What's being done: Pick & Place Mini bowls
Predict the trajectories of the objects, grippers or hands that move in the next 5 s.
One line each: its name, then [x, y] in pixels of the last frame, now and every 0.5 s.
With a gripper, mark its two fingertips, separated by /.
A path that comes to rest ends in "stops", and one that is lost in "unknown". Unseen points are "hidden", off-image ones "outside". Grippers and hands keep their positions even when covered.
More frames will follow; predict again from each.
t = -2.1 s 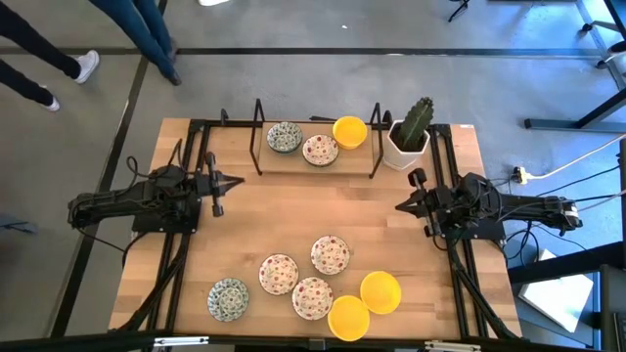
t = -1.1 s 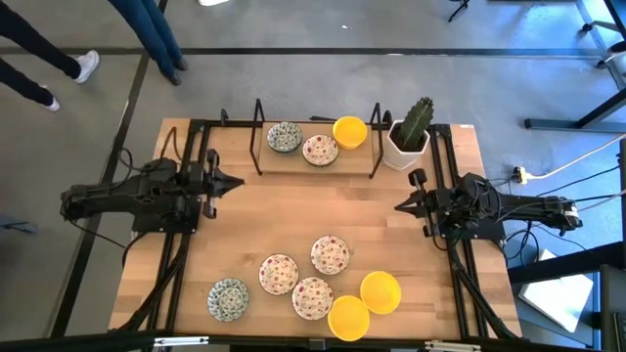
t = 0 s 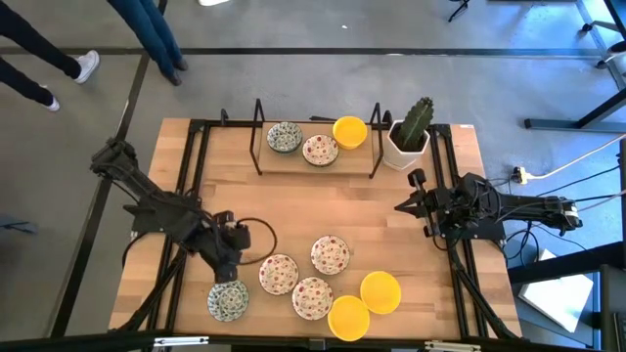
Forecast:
teal patterned bowl: [228, 299] [228, 299] [228, 299] [228, 299] [228, 299] [230, 291] [236, 281] [225, 255] [228, 258] [252, 215] [277, 171]
robot's left gripper: [241, 251]/[241, 253] [237, 255]/[237, 268] [230, 267]/[230, 284] [229, 270]/[229, 287] [230, 272]/[229, 284] [230, 280]/[230, 281] [243, 260]/[242, 261] [229, 238]/[229, 238] [232, 242]/[232, 242] [256, 212]/[256, 213] [270, 157]/[271, 158]

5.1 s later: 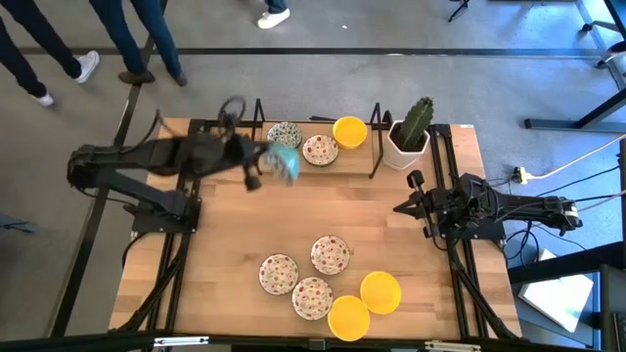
teal patterned bowl: [282, 162] [288, 121] [284, 124] [283, 128] [284, 131] stops
robot's left gripper: [273, 141]/[273, 142] [284, 98]/[284, 98] [280, 114]/[280, 115] [280, 117]/[280, 117] [281, 118]/[281, 119] [282, 121]/[282, 122] [281, 119]/[281, 121] [281, 114]/[282, 119] [289, 116]/[289, 117] [260, 171]/[260, 171] [255, 170]/[255, 170]

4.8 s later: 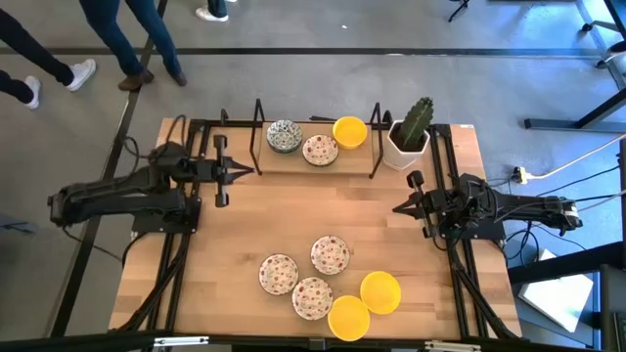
robot's left gripper: [255, 169]/[255, 169] [251, 182]/[251, 182] [250, 191]/[250, 191] [246, 193]/[246, 193] [246, 190]/[246, 190] stops
robot's right gripper: [393, 211]/[392, 211] [393, 211]/[392, 211] [392, 212]/[392, 211] [392, 212]/[392, 211] [392, 212]/[392, 211] [388, 210]/[388, 210] [340, 213]/[340, 212] [322, 246]/[319, 237] [327, 251]/[322, 235] [329, 248]/[326, 233] [329, 242]/[327, 236]

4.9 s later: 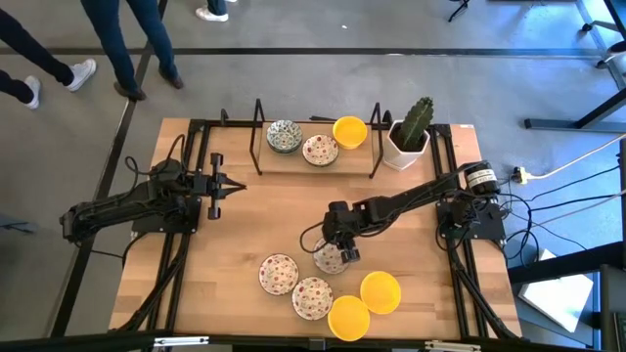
green floral bowl: [333, 254] [335, 251] [360, 232] [384, 225] [390, 221] [389, 221] [371, 211] [343, 182] [320, 145] stops
robot's right gripper: [329, 245]/[327, 236] [325, 236]/[325, 234] [342, 207]/[342, 206] [385, 203]/[385, 202] [392, 201]/[392, 200] [391, 203]/[391, 202] [383, 201]/[383, 200] [340, 162]/[340, 160] [323, 121]/[323, 120] [324, 123]/[325, 122] [324, 131]/[325, 130]

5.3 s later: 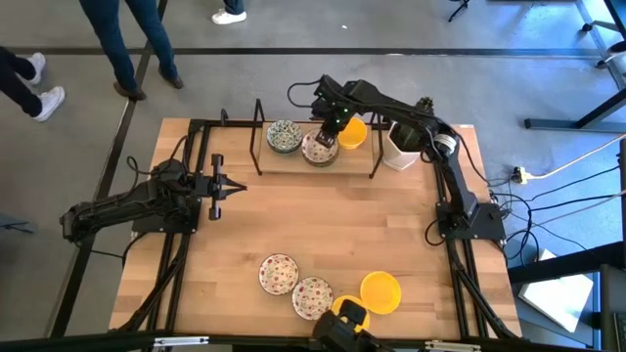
robot's right gripper: [324, 132]/[324, 132] [323, 135]/[323, 134] [323, 137]/[326, 132] [315, 128]/[318, 121] [302, 141]/[301, 141] [376, 150]/[376, 150] [408, 169]/[408, 168] [419, 205]/[419, 205] [403, 234]/[403, 234] [403, 229]/[403, 228] [400, 227]/[400, 227]

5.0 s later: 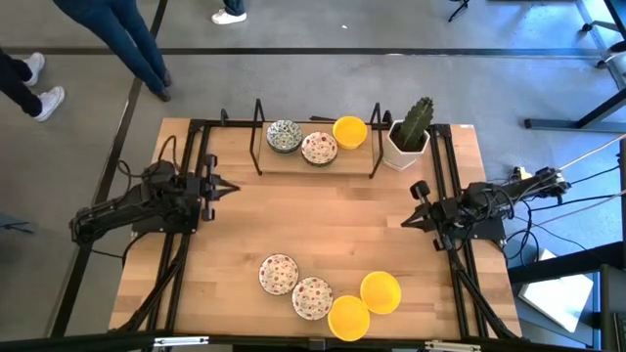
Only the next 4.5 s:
yellow bowl: [380, 292] [380, 292] [380, 292] [380, 292] [380, 292] [380, 292] [388, 288] [386, 269] [388, 248] [405, 231]
robot's right gripper: [400, 227]/[400, 227] [400, 226]/[400, 226] [391, 243]/[391, 242] [374, 268]/[373, 265] [379, 284]/[374, 269] [382, 284]/[377, 269] [380, 276]/[379, 275] [372, 259]/[372, 259] [387, 222]/[387, 221] [398, 215]/[398, 214]

